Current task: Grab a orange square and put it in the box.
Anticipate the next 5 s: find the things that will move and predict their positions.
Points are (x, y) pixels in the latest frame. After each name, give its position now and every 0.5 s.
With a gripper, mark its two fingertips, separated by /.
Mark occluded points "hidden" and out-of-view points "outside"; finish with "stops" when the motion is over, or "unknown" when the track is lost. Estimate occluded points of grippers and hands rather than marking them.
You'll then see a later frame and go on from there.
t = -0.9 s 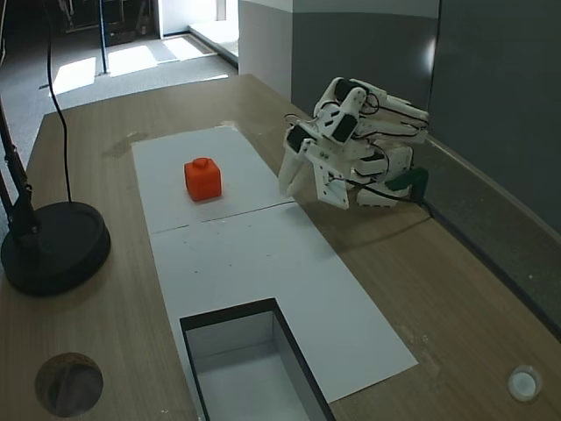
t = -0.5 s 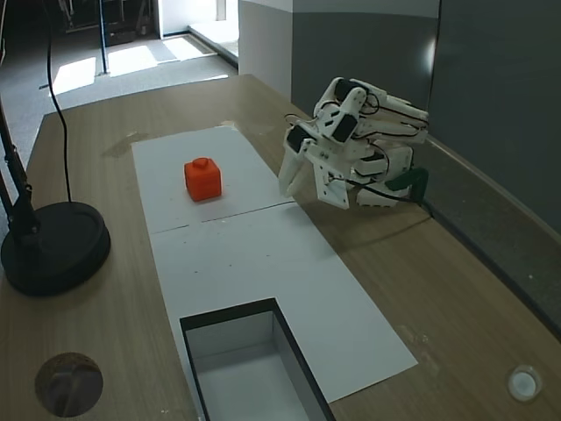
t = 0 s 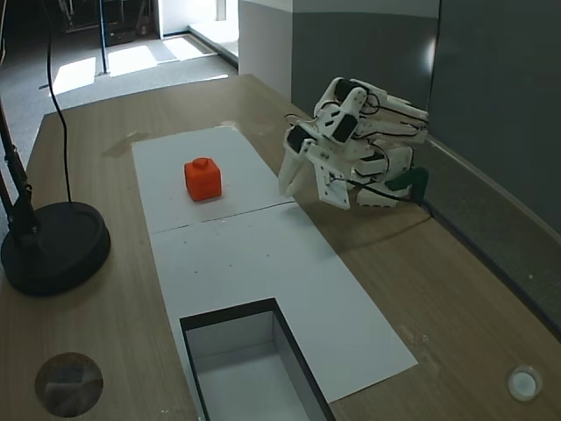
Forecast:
orange cube: (202, 180) (202, 180) (202, 180) (203, 180) (203, 182) (198, 172) (245, 154) (248, 239) (251, 323) (253, 381) (239, 387)
white robot gripper: (282, 193)/(288, 196) (247, 179)/(262, 186) (212, 166)/(237, 176) (183, 159)/(215, 170) (181, 179)/(207, 183) (175, 175)/(201, 175) (210, 156)/(243, 154) (206, 209)/(241, 208) (201, 262)/(239, 261) (190, 289)/(232, 290) outside

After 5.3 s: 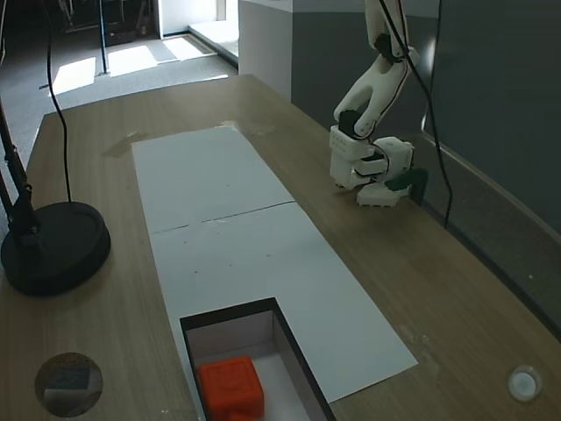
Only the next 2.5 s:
white robot gripper: outside outside (288, 34)/(286, 40) (253, 113)/(253, 117) (258, 178)/(262, 182) (277, 188)/(282, 190)

